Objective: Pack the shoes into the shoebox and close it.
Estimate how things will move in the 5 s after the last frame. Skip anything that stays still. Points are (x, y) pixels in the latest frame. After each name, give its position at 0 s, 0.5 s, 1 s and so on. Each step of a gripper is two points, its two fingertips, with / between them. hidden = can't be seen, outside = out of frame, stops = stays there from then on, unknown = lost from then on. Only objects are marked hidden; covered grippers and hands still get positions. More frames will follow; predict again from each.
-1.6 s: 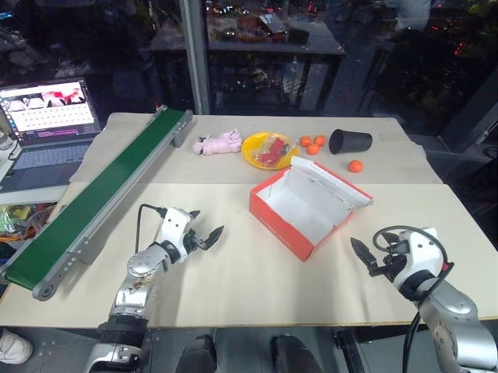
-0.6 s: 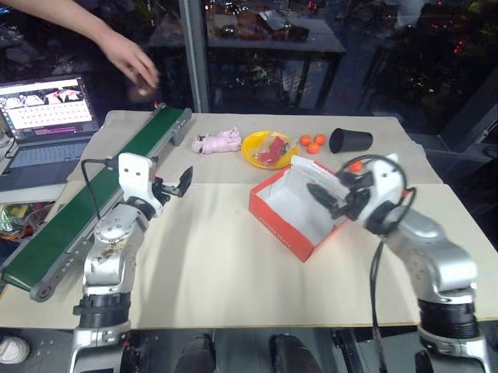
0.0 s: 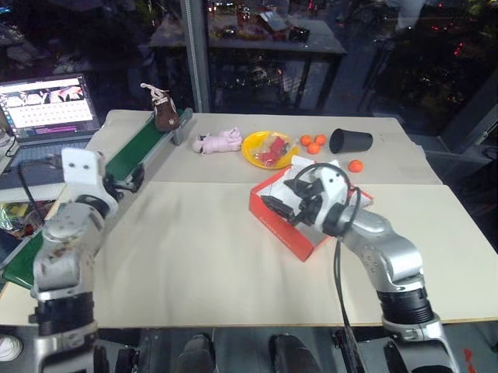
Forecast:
brown shoe with pink laces: (165, 112) (148, 129) (132, 147) (116, 159) (114, 165) (270, 111) (293, 126) (309, 135) (311, 134) (314, 139) (313, 169)
left gripper: (101, 158)/(142, 163) (99, 159)/(138, 164) (97, 160)/(133, 165) (101, 163)/(131, 170) (101, 165)/(128, 173) (259, 116)/(266, 122) (280, 130)/(287, 137) (298, 137)/(305, 144) (296, 134)/(307, 142) (280, 130)/(302, 139) (250, 141)/(272, 149)
right gripper: (261, 196)/(284, 181) (258, 200)/(281, 184) (256, 204)/(279, 187) (261, 206)/(282, 187) (271, 205)/(293, 185) (300, 145)/(307, 146) (308, 134)/(320, 133) (309, 129)/(324, 127) (311, 128)/(324, 128) (320, 138)/(331, 135) (312, 165)/(323, 160)

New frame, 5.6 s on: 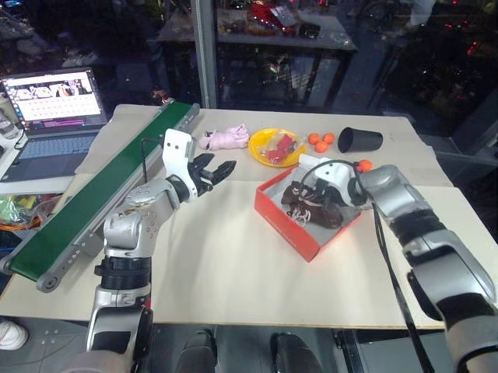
brown shoe with pink laces: (313, 205) (316, 201) (319, 199) hidden hidden hidden hidden hidden hidden (323, 199) (319, 197)
brown shoe with pink laces: hidden hidden hidden hidden (149, 123) (137, 137) (116, 157) (105, 171) (154, 147) (253, 114) (298, 118)
red shoebox with hinged lid: (310, 207) (316, 205) (321, 202) (321, 202) (321, 202) (322, 202) (324, 202) (327, 202) (331, 204) (326, 202) (322, 201)
left gripper: (214, 154)/(237, 161) (216, 154)/(238, 162) (208, 157)/(232, 164) (152, 163)/(182, 169) (95, 169)/(132, 173) (68, 173)/(104, 177) (65, 180)/(99, 184) (76, 189)/(106, 194) (135, 167)/(155, 173) (236, 137)/(248, 146) (264, 141)/(286, 154)
right gripper: (303, 197)/(313, 190) (309, 192)/(308, 180) (303, 182)/(296, 168) (272, 192)/(277, 175) (241, 202)/(259, 181) (232, 207)/(251, 185) (234, 209)/(253, 186) (240, 209)/(259, 186) (250, 176)/(266, 163) (275, 113)/(288, 115) (299, 103)/(312, 104)

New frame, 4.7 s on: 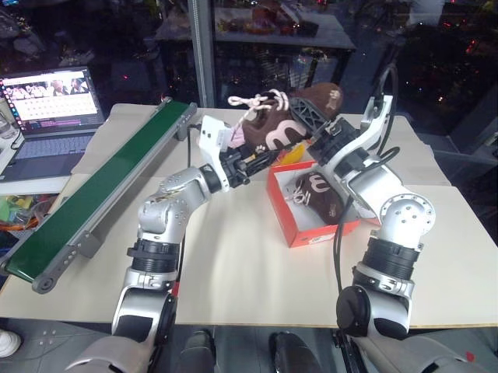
brown shoe with pink laces: (319, 197) (320, 197) (317, 197) (320, 205) (322, 206) (327, 205) (325, 203) (323, 202) (323, 202) hidden hidden
brown shoe with pink laces: (289, 119) (303, 118) (328, 182) (315, 209) (310, 216) (310, 217) (308, 215) (306, 214) (306, 214) hidden hidden
red shoebox with hinged lid: (322, 201) (322, 201) (321, 202) (317, 209) (318, 211) (325, 211) (326, 209) (324, 208) (324, 208) (309, 206) (303, 207)
left gripper: (266, 141)/(279, 152) (263, 141)/(290, 156) (209, 153)/(235, 160) (205, 162)/(232, 168) (211, 167)/(236, 178) (226, 171)/(249, 190) (254, 172)/(269, 198) (264, 171)/(274, 200) (254, 166)/(266, 194) stops
right gripper: (291, 99)/(303, 101) (305, 106)/(317, 106) (326, 176)/(331, 165) (307, 207)/(313, 198) (300, 202)/(313, 192) (301, 182)/(320, 169) (344, 213)/(358, 203) (370, 235)/(380, 226) (366, 232)/(384, 220) (342, 226)/(354, 204) (302, 221)/(313, 206)

